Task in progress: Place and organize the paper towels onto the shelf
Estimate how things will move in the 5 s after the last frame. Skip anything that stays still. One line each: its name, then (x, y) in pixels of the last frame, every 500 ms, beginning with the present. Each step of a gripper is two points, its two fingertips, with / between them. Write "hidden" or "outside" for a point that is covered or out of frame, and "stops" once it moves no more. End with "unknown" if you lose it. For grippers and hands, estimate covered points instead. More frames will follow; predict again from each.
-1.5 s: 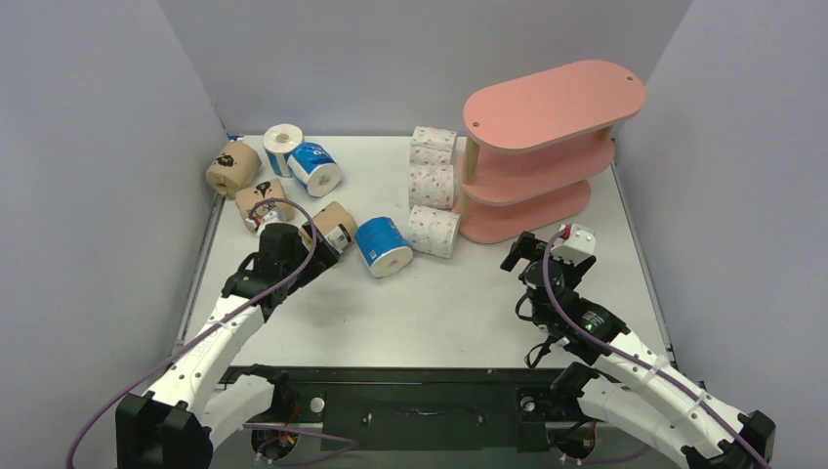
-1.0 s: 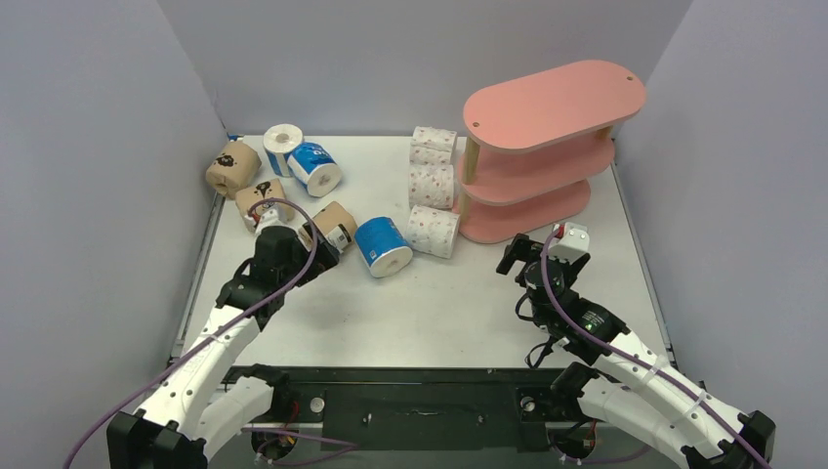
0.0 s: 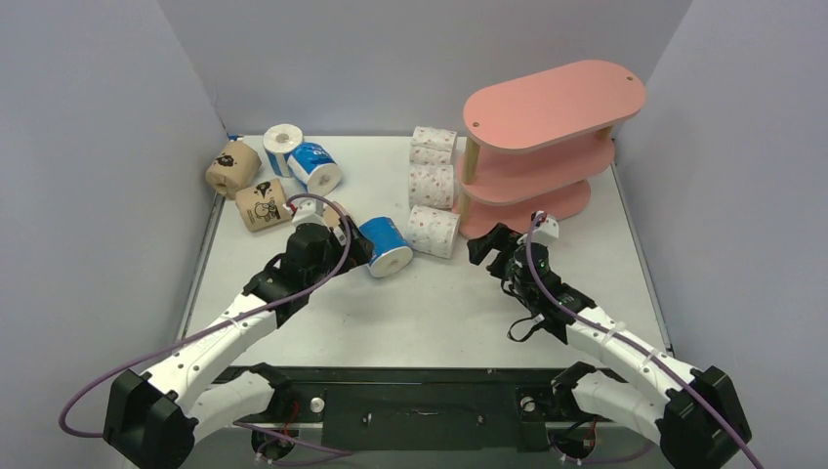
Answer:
white floral paper roll: (433, 231) (433, 231) (433, 231) (431, 230) (430, 228) (430, 228) (430, 228) (433, 228) (444, 229) (454, 229) (471, 260)
robot's left gripper: (339, 255)/(372, 243) (337, 265)/(369, 255) (336, 268)/(368, 258) (335, 269)/(367, 259) (335, 270)/(367, 260) (338, 272)/(369, 262) stops
robot's right gripper: (469, 243)/(497, 254) (444, 238)/(470, 248) (441, 232)/(461, 241) (437, 228)/(454, 237) (434, 231)/(449, 239) (440, 236)/(459, 245) (443, 229)/(462, 238) (435, 225)/(450, 233) (430, 229)/(440, 234) (445, 234)/(454, 238) (473, 261)/(487, 259)

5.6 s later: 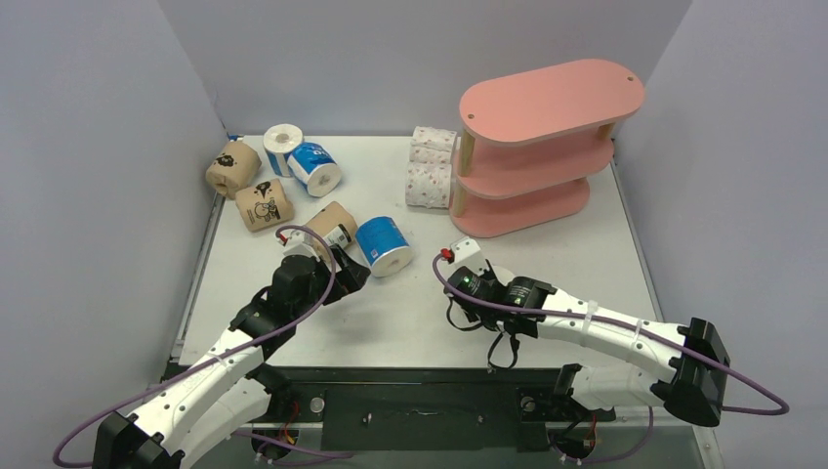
white floral paper roll: (483, 294) (483, 299) (483, 299) (483, 299) (483, 299) (483, 299) (481, 299) (493, 287) (516, 237) (518, 201) (514, 183)
robot's right gripper: (472, 301)/(485, 293) (467, 304)/(482, 295) (462, 296)/(496, 282) (490, 268)/(525, 276) (487, 279)/(514, 286) (489, 285)/(511, 290) (490, 290)/(508, 294) (501, 283)/(516, 286) (532, 235)/(546, 241) (536, 192)/(549, 200) (528, 176)/(541, 185)

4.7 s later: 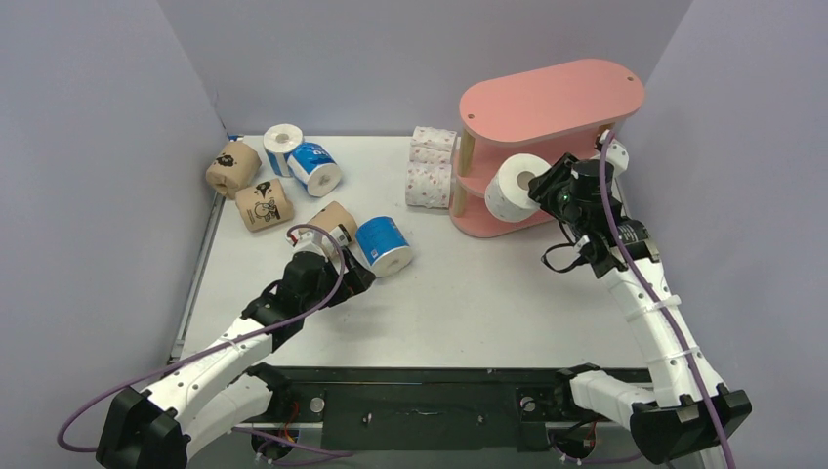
white floral paper roll: (516, 188) (512, 181) (509, 175) (506, 172) (505, 171) (503, 170) (502, 168) stops
robot's right gripper: (533, 182)/(546, 191) (529, 174)/(541, 183) (526, 164)/(539, 173) (526, 158)/(537, 168) (524, 152)/(538, 164) (521, 151)/(542, 169) (524, 148)/(545, 167) (531, 150)/(552, 167) (522, 196)/(545, 208) (524, 180)/(532, 187) (520, 170)/(528, 178)

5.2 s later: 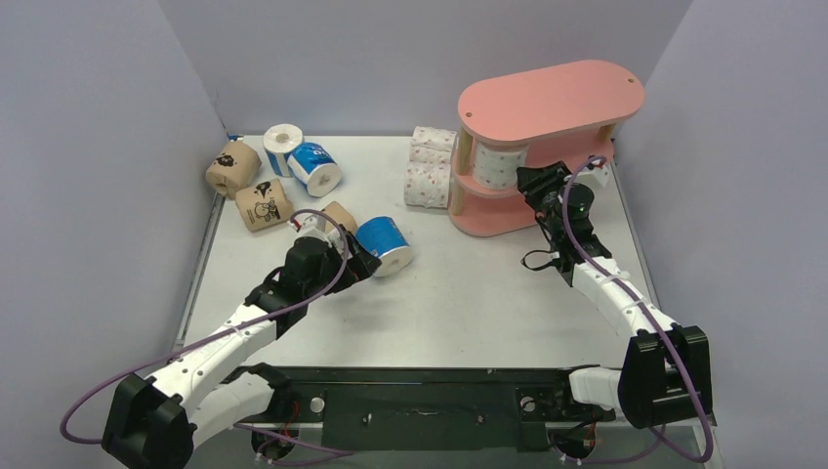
robot's left gripper: (349, 273)/(379, 260) (356, 257)/(385, 244) (351, 267)/(379, 255) (349, 268)/(378, 256) (348, 269)/(377, 256) (343, 269)/(372, 256) (323, 271)/(351, 255) (341, 227)/(369, 211) (358, 226)/(383, 214) (369, 252)/(396, 243) (353, 250)/(380, 241)
robot's right gripper: (522, 169)/(530, 177) (523, 173)/(531, 181) (513, 177)/(521, 185) (510, 172)/(518, 180) (508, 168)/(516, 176) (514, 173)/(524, 182) (483, 238)/(512, 249) (478, 281)/(506, 288) (475, 290)/(500, 295) (474, 291)/(497, 295) (459, 282)/(485, 288)

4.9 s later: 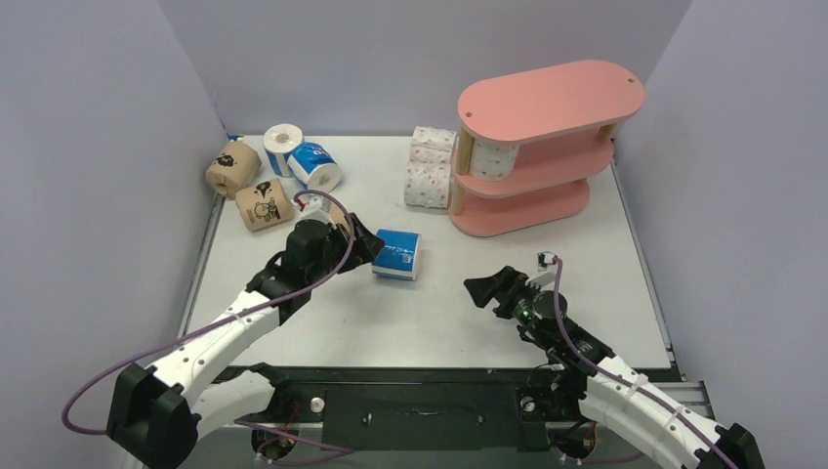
blue-wrapped paper roll: (396, 254) (396, 254) (395, 254) (395, 254) (394, 254) (395, 254) (432, 258) (447, 272) (462, 288) (476, 303) (480, 306)
robot's left gripper: (355, 251)/(382, 242) (342, 271)/(369, 260) (336, 277)/(364, 266) (336, 279)/(363, 267) (336, 279)/(363, 268) (335, 282)/(362, 271) (333, 282)/(360, 271) (340, 290)/(366, 277) stops
robot's right gripper: (464, 282)/(489, 289) (416, 265)/(440, 269) (402, 253)/(421, 258) (397, 253)/(417, 259) (393, 252)/(410, 258) (398, 254)/(407, 257) (433, 262)/(448, 259) (469, 310)/(485, 300) (464, 311)/(479, 301) (458, 314)/(483, 296) (481, 265)/(521, 268)

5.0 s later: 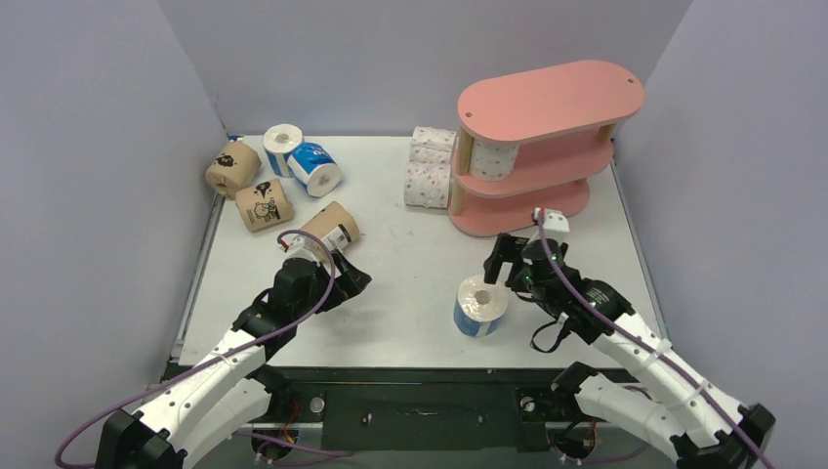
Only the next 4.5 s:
blue-wrapped paper roll: (480, 306) (480, 306) (478, 305) (476, 300) (475, 299) (475, 297) (475, 298) (483, 297) (501, 231) (520, 136)
robot's left gripper: (341, 290)/(369, 276) (341, 293)/(369, 278) (342, 293)/(370, 278) (342, 291)/(370, 276) (342, 292)/(370, 277) (342, 292)/(370, 277) (342, 292)/(370, 277) (342, 291)/(369, 276) (343, 283)/(371, 269) (347, 271)/(375, 257)
robot's right gripper: (484, 264)/(523, 269) (486, 282)/(512, 290) (484, 298)/(509, 303) (479, 296)/(503, 301) (486, 289)/(517, 297) (482, 288)/(511, 296) (477, 291)/(501, 297) (489, 292)/(508, 296) (510, 228)/(531, 233) (534, 132)/(555, 142)

